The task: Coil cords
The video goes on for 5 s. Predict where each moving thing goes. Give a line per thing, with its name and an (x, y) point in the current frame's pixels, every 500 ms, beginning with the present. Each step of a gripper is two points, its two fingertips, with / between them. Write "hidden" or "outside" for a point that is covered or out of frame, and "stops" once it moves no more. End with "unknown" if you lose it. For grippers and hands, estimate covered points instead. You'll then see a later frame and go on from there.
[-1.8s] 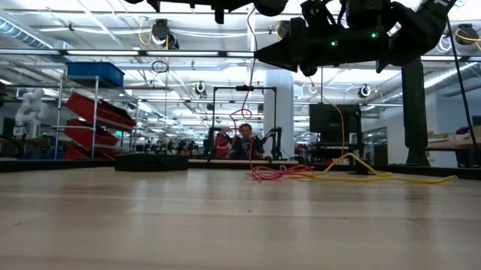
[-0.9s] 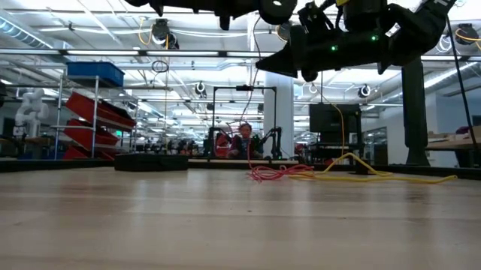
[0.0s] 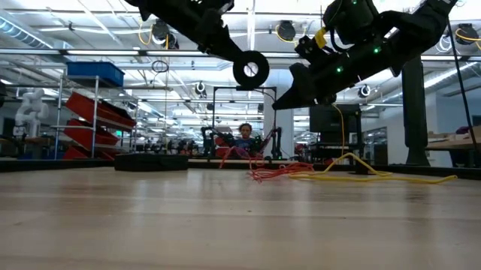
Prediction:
black spool: (251, 70) (247, 83) (262, 89) (276, 86) (277, 77) (279, 68) (281, 62) (283, 59) (285, 55) (287, 53) (292, 62)
red cord: (271, 164) (270, 162) (274, 159) (278, 157) (275, 158) (271, 160) (269, 160) (268, 160) (269, 161) (269, 161) (273, 164)
robot's left gripper: (248, 63)/(248, 63) (239, 77)/(239, 77) (262, 84)/(262, 84) (273, 77)/(273, 77) (268, 76)/(268, 76) (272, 50)/(272, 50) (274, 50)/(274, 50) (275, 50)/(275, 50) (280, 44)/(280, 44) (281, 46)/(281, 46) (285, 55)/(285, 55)
robot's right gripper: (276, 107)/(276, 107) (275, 87)/(275, 87) (272, 74)/(272, 74) (272, 77)/(272, 77) (274, 80)/(274, 80) (271, 76)/(271, 76) (272, 86)/(274, 86) (283, 107)/(287, 106) (277, 116)/(280, 116) (271, 120)/(275, 120) (283, 130)/(283, 130)

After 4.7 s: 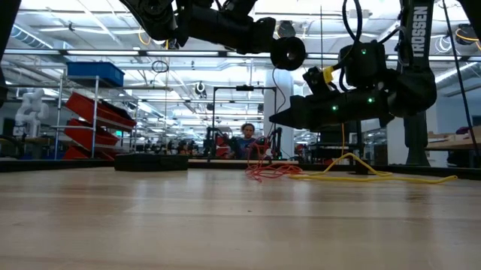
black spool: (288, 53) (295, 67) (277, 102) (263, 113) (258, 117) (252, 118) (257, 91) (264, 78) (276, 70) (274, 70) (268, 80)
robot's left gripper: (282, 45)/(282, 45) (290, 57)/(290, 57) (273, 93)/(273, 93) (264, 99)/(264, 99) (258, 106)/(258, 106) (253, 107)/(253, 107) (255, 80)/(255, 80) (260, 68)/(260, 68) (271, 61)/(271, 61) (268, 62)/(268, 62) (260, 82)/(260, 82)
robot's right gripper: (271, 120)/(273, 120) (295, 140)/(295, 140) (300, 133)/(300, 133) (278, 106)/(278, 106) (281, 102)/(281, 102) (275, 95)/(275, 95) (262, 71)/(262, 71) (255, 77)/(255, 77) (259, 94)/(259, 94) (280, 102)/(280, 102) (288, 99)/(288, 99)

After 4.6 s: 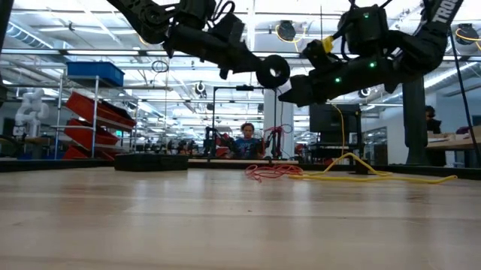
black spool: (273, 72) (267, 82) (260, 92) (256, 100) (256, 99) (255, 102) (242, 118) (224, 132) (216, 137) (213, 138) (212, 139)
red cord: (272, 160) (270, 162) (267, 164) (265, 165) (265, 165) (265, 165) (265, 166) (271, 167) (305, 164) (351, 162) (377, 163)
robot's left gripper: (267, 65)/(267, 65) (260, 83)/(260, 83) (252, 91)/(252, 91) (254, 89)/(254, 89) (255, 89)/(255, 89) (255, 91)/(255, 91) (243, 108)/(243, 108) (227, 121)/(227, 121) (220, 125)/(220, 125) (217, 127)/(217, 127) (216, 128)/(216, 128)
robot's right gripper: (283, 100)/(283, 100) (288, 98)/(288, 98) (281, 91)/(281, 91) (278, 122)/(281, 122) (270, 154)/(274, 154) (267, 164)/(271, 164) (265, 167)/(265, 167) (274, 166)/(274, 166) (346, 132)/(346, 132) (412, 106)/(412, 106) (479, 100)/(479, 100)

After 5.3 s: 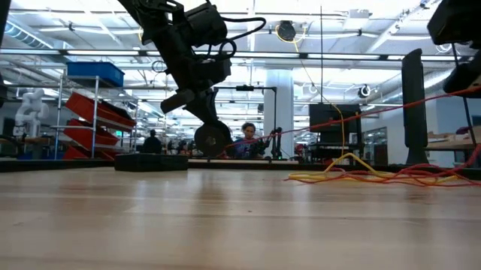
black spool: (213, 139) (212, 139) (212, 139) (211, 139) (211, 139) (212, 139) (212, 139) (213, 139) (215, 137) (226, 130) (222, 132)
red cord: (395, 167) (392, 171) (389, 175) (387, 178) (387, 178) (387, 178) (387, 178) (387, 178) (383, 174) (380, 169) (387, 175)
robot's left gripper: (216, 127)/(216, 127) (216, 127)/(216, 127) (216, 128)/(216, 128) (215, 128)/(215, 128) (216, 128)/(216, 128) (216, 128)/(216, 128) (217, 127)/(217, 127) (217, 128)/(217, 128) (217, 127)/(217, 127) (228, 121)/(228, 121) (225, 122)/(225, 122)
robot's right gripper: outside outside outside (473, 112)/(461, 117) (368, 104)/(364, 105) (300, 138)/(302, 137) (281, 166)/(283, 165) (276, 172)/(277, 172) (249, 134)/(249, 134) (247, 79)/(247, 79) (269, 151)/(269, 151)

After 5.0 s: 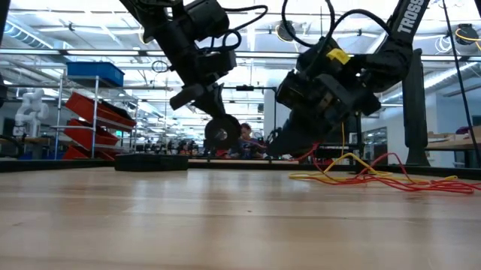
black spool: (222, 132) (246, 117) (261, 108) (277, 99) (288, 85) (293, 64) (296, 50) (284, 61) (271, 81) (276, 85) (281, 86)
red cord: (387, 175) (385, 172) (389, 171) (393, 170) (396, 170) (396, 170) (395, 171) stops
robot's left gripper: (225, 122)/(225, 122) (246, 105)/(246, 105) (271, 94)/(271, 94) (280, 82)/(280, 82) (285, 67)/(285, 67) (288, 55)/(288, 55) (291, 45)/(291, 45) (277, 52)/(277, 52) (266, 76)/(266, 76) (278, 76)/(278, 76) (280, 70)/(280, 70)
robot's right gripper: (269, 151)/(269, 151) (256, 98)/(256, 98) (260, 57)/(260, 57) (256, 70)/(256, 70) (284, 86)/(284, 86) (278, 75)/(278, 75) (281, 82)/(281, 82) (298, 101)/(298, 101) (299, 79)/(299, 79) (291, 69)/(291, 69) (283, 59)/(283, 59)

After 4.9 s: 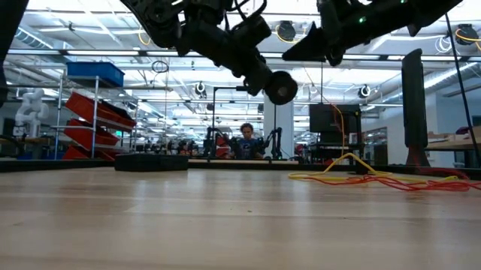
black spool: (280, 88) (283, 81) (286, 78) (288, 77) (284, 86) (275, 103) (266, 119) (267, 114) (276, 93) (282, 82) (286, 86)
red cord: (398, 174) (387, 175) (385, 176) (385, 176) (385, 177) (386, 177) (387, 178) (389, 176) (391, 173) stops
robot's left gripper: (277, 76)/(277, 76) (279, 70)/(279, 70) (281, 68)/(281, 68) (284, 66)/(284, 66) (285, 66)/(285, 66) (289, 73)/(289, 73) (267, 113)/(267, 113) (263, 106)/(263, 106) (273, 80)/(273, 80) (276, 71)/(276, 71) (279, 78)/(279, 78)
robot's right gripper: (285, 58)/(285, 58) (289, 81)/(290, 81) (306, 111)/(308, 111) (293, 126)/(295, 127) (287, 128)/(288, 129) (295, 139)/(295, 139) (295, 141)/(295, 141) (280, 107)/(280, 107) (266, 91)/(266, 91) (269, 90)/(269, 90) (273, 98)/(273, 98)

